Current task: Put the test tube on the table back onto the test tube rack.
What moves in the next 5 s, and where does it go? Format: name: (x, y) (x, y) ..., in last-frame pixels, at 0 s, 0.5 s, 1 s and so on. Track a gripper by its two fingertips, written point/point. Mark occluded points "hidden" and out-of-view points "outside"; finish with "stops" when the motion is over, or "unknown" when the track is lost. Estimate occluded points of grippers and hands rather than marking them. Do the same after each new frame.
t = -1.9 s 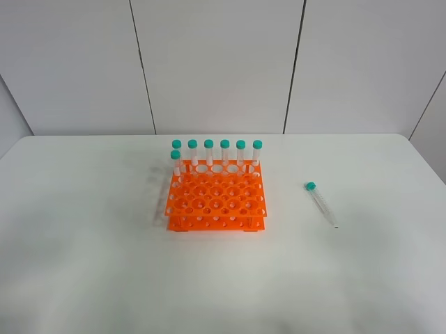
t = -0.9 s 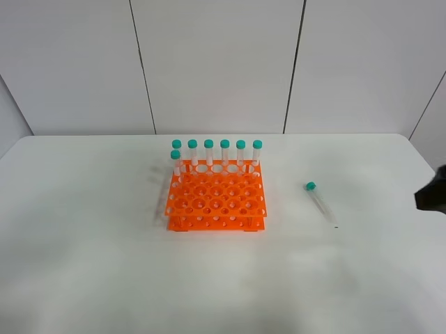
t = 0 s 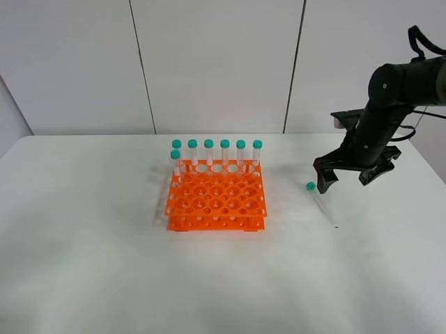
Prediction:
clear test tube with green cap: (321, 203) (321, 203) (321, 203) (321, 203) (321, 203) (318, 193) (315, 181) (311, 169) (275, 173) (241, 195) (238, 193)
right gripper: (322, 193)/(364, 185) (318, 202)/(359, 194) (314, 202)/(353, 195) (310, 210)/(348, 203) (317, 216)/(339, 212) (318, 209)/(331, 205) (316, 201)/(323, 195) (315, 192)/(315, 185) (280, 198)/(277, 189) (249, 219)/(247, 211) (245, 217)/(242, 209)

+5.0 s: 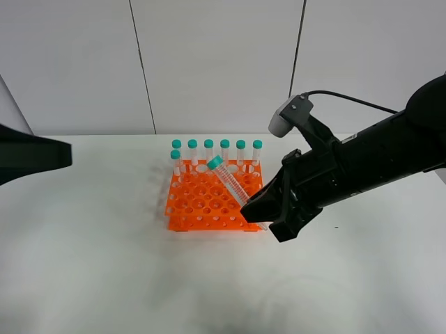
left gripper: (71, 154)/(59, 162) (170, 135)/(146, 153) (225, 148)/(199, 166) (242, 148)/(216, 164) (237, 150)/(220, 162) (232, 153)/(224, 159) stops
right gripper: (245, 217)/(242, 209) (244, 216)/(242, 209) (244, 216)/(242, 209) (244, 215)/(242, 207) (242, 212)/(240, 205) (243, 207)/(241, 199) (251, 182)/(248, 171) (294, 155)/(311, 144) (383, 125)/(445, 117) (408, 189)/(445, 186) (433, 254)/(445, 254)

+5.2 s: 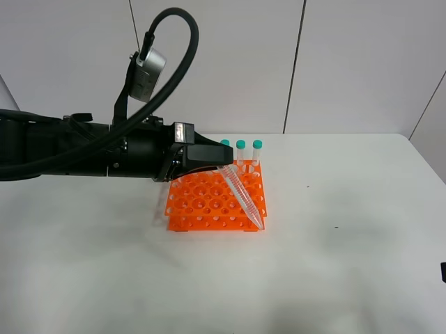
clear test tube with green cap: (237, 191) (237, 191) (237, 191) (237, 191) (232, 184) (202, 145) (161, 127) (154, 135) (219, 135) (195, 144) (194, 153)
left gripper: (232, 155)/(224, 161) (232, 155)/(224, 161) (232, 155)/(224, 161) (232, 155)/(224, 161) (227, 149)/(219, 154) (194, 108)/(186, 114) (158, 96)/(152, 99) (160, 120)/(160, 109) (235, 134)/(231, 110) (214, 132)/(207, 121) (214, 139)/(206, 129)

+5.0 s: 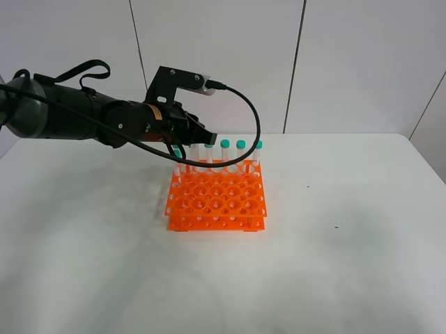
clear test tube with green cap: (194, 153) (194, 158) (194, 162) (193, 167) (193, 173) (193, 174) (193, 174) (193, 173) (192, 170) stops
left gripper: (214, 139)/(206, 129) (212, 145)/(205, 135) (211, 152)/(204, 141) (209, 158)/(202, 147) (210, 165)/(203, 154) (210, 167)/(203, 156) (211, 167)/(203, 156) (210, 161)/(202, 148) (206, 135)/(197, 120) (180, 132)/(173, 109) (150, 186)/(113, 170)

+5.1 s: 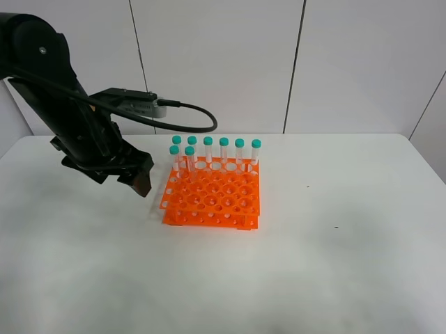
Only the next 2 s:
left gripper: (145, 196)/(102, 183) (75, 197)/(25, 195) (52, 227)/(0, 222) outside outside

